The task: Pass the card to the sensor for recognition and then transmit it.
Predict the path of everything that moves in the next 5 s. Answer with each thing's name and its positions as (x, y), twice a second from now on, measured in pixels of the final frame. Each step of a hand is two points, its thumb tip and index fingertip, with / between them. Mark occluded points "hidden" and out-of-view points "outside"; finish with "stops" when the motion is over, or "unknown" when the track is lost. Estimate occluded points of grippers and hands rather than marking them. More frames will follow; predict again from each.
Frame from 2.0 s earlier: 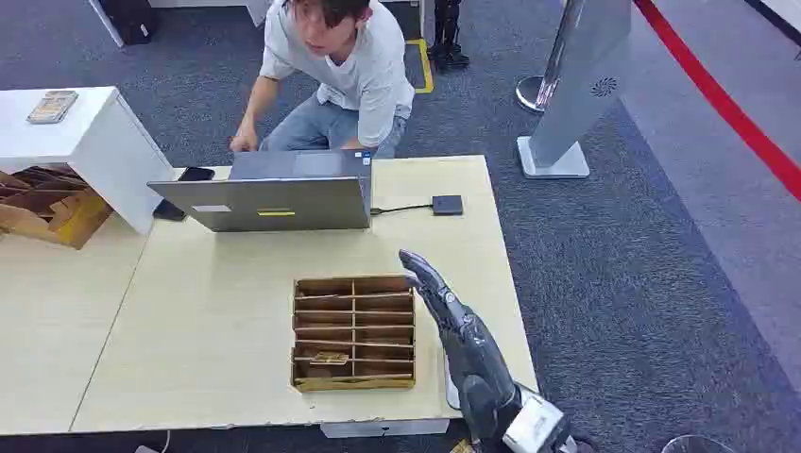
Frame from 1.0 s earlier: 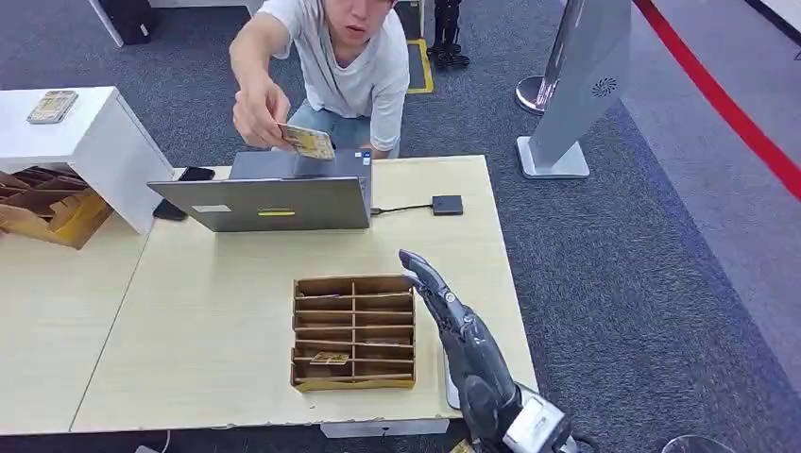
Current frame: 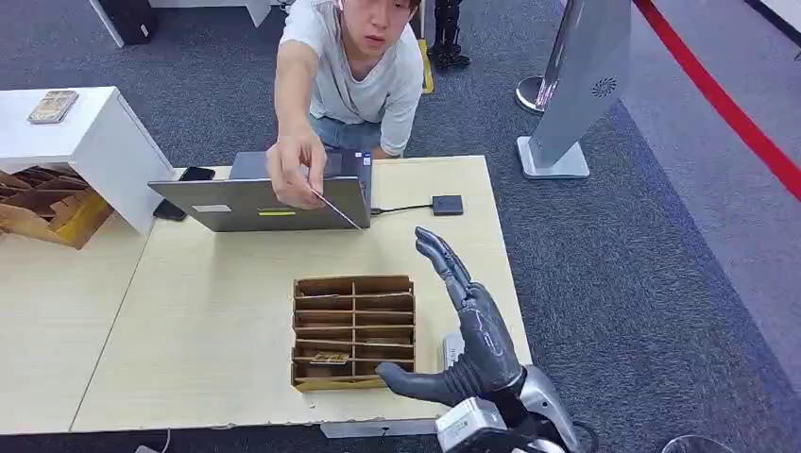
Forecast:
yellow printed card: (337, 208) (383, 255) (392, 280) (398, 268) (400, 270) (395, 286) (384, 312) (398, 325) (416, 330) (426, 336) (436, 351)
human hand: (318, 191)/(313, 199) (363, 235)/(350, 243) (370, 260)/(357, 269) (380, 254)/(367, 262) (336, 174)/(327, 184) (230, 165)/(202, 168) (216, 179)/(174, 179) (197, 177)/(174, 179) (189, 172)/(171, 179) (203, 169)/(176, 179) (200, 167)/(176, 179)
robot hand: (380, 370)/(417, 241) (388, 309)/(414, 214) (404, 305)/(412, 212) (411, 290)/(409, 249) (413, 280)/(407, 266) (410, 290)/(405, 278) (401, 313)/(394, 299) (418, 322)/(412, 307) (437, 327)/(432, 310) (447, 333)/(442, 316) (456, 348)/(452, 331)

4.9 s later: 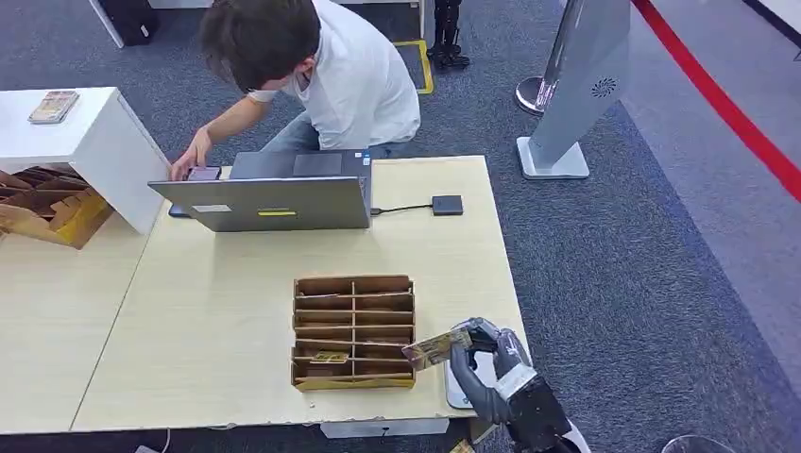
yellow printed card: (437, 349) (434, 358) (430, 360) (427, 360) (428, 359) (429, 359) (432, 358) (440, 359) (446, 361) (453, 363) (463, 362)
human hand: (203, 166)/(176, 179) (190, 168)/(174, 179) (200, 166)/(176, 179) (195, 171)/(176, 179) (193, 173)/(177, 180) (187, 174)/(173, 179) (195, 168)/(185, 180) (200, 165)/(188, 179) (206, 165)/(183, 179) (205, 169)/(187, 179) (208, 163)/(201, 177)
robot hand: (457, 347)/(453, 329) (452, 354)/(449, 338) (447, 357)/(445, 340) (444, 358)/(443, 340) (444, 357)/(443, 339) (445, 356)/(444, 339) (448, 356)/(447, 338) (455, 357)/(454, 339) (460, 358)/(458, 341) (468, 360)/(466, 343) (477, 358)/(476, 342)

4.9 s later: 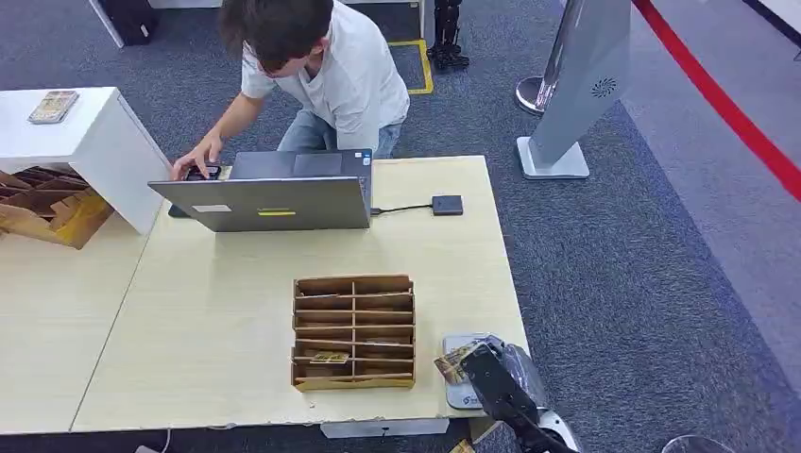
yellow printed card: (463, 362) (464, 362) (463, 360) (465, 360) (467, 347) (470, 316) (475, 299) (453, 274) (428, 250) (393, 219) (359, 213)
human hand: (213, 161)/(206, 176) (188, 171)/(179, 181) (182, 175)/(168, 181) (177, 169)/(167, 181) (179, 168)/(170, 181) (190, 176)/(177, 180) (182, 132)/(160, 146) (268, 110)/(263, 152) (370, 140)/(367, 205) (367, 205)/(394, 264) (338, 204)/(358, 238)
robot hand: (477, 358)/(476, 342) (478, 358)/(477, 342) (477, 357)/(476, 340) (478, 355)/(478, 339) (480, 344)/(482, 328) (483, 317)/(489, 302) (492, 302)/(497, 286) (471, 276)/(472, 260) (447, 253)/(446, 237) (411, 222)/(409, 203) (374, 218)/(372, 199)

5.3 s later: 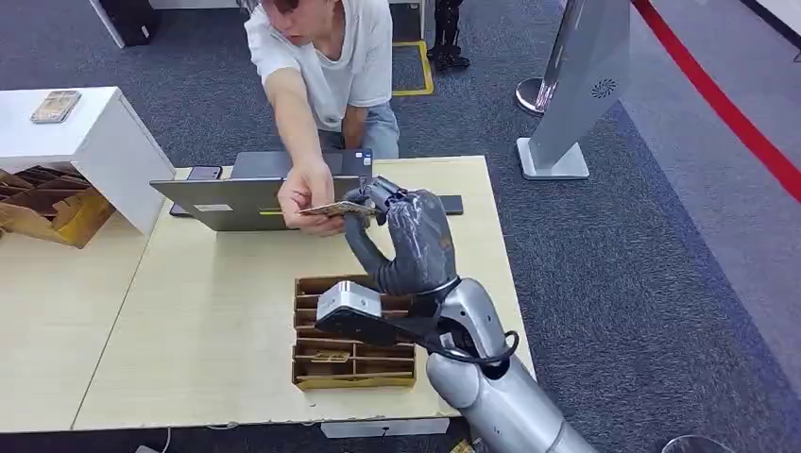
yellow printed card: (338, 209) (234, 93) (183, 163) (179, 152) (178, 147) (179, 146) (180, 144) (182, 145) (185, 146) (179, 161) (179, 160)
human hand: (320, 204)/(335, 223) (223, 86)/(232, 94) (179, 163)/(165, 179) (183, 150)/(171, 177) (185, 141)/(177, 176) (183, 138)/(180, 176) (183, 138)/(182, 175) (185, 138)/(185, 175) (188, 139)/(188, 175) (183, 152)/(171, 194) (182, 151)/(169, 193)
robot hand: (352, 216)/(349, 196) (314, 259)/(357, 144) (338, 262)/(365, 140) (382, 298)/(403, 185) (405, 320)/(423, 215) (396, 340)/(416, 239) (377, 370)/(401, 272) (378, 377)/(392, 287) (385, 379)/(383, 296) (389, 383)/(379, 303) (390, 384)/(378, 305)

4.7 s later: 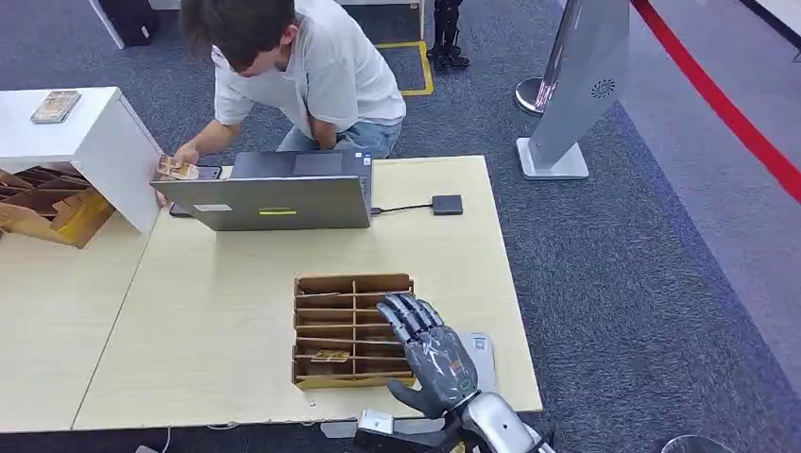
yellow printed card: (176, 169) (181, 154) (184, 143) (181, 150) (179, 157) (179, 148) (185, 143) (185, 138) (194, 143) stops
human hand: (180, 159)/(163, 203) (184, 146)/(174, 187) (186, 137)/(182, 174) (181, 144)/(176, 176) (177, 151)/(170, 179) (180, 143)/(175, 178) (186, 136)/(200, 165) (188, 132)/(199, 163) (196, 135)/(206, 166) stops
robot hand: (390, 384)/(378, 305) (390, 384)/(378, 305) (390, 383)/(378, 307) (388, 376)/(376, 313) (386, 369)/(375, 320) (383, 367)/(372, 323) (382, 369)/(368, 322) (381, 367)/(368, 331) (379, 357)/(373, 341) stops

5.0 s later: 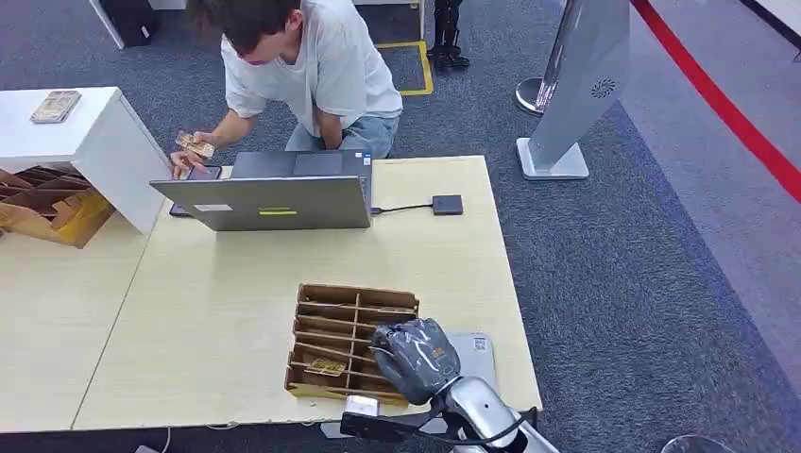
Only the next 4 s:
yellow printed card: (195, 144) (191, 144) (190, 117) (240, 133) (295, 185) (328, 225) (329, 222) (284, 179) (239, 137)
yellow printed card: (377, 357) (370, 328) (369, 311) (374, 302) (375, 272) (369, 234) (344, 215) (294, 175) (243, 136)
human hand: (198, 136)/(202, 169) (193, 137)/(192, 170) (190, 112)/(195, 136) (232, 123)/(233, 149) (279, 174)/(282, 211) (312, 217)/(323, 259) (340, 204)/(328, 240) (287, 166)/(276, 192) (235, 129)/(225, 145)
robot hand: (377, 355)/(373, 347) (384, 330)/(376, 321) (391, 317)/(380, 307) (404, 307)/(392, 298) (408, 277)/(397, 267) (401, 238)/(393, 225) (386, 223)/(380, 202) (391, 238)/(391, 186) (395, 253)/(401, 169)

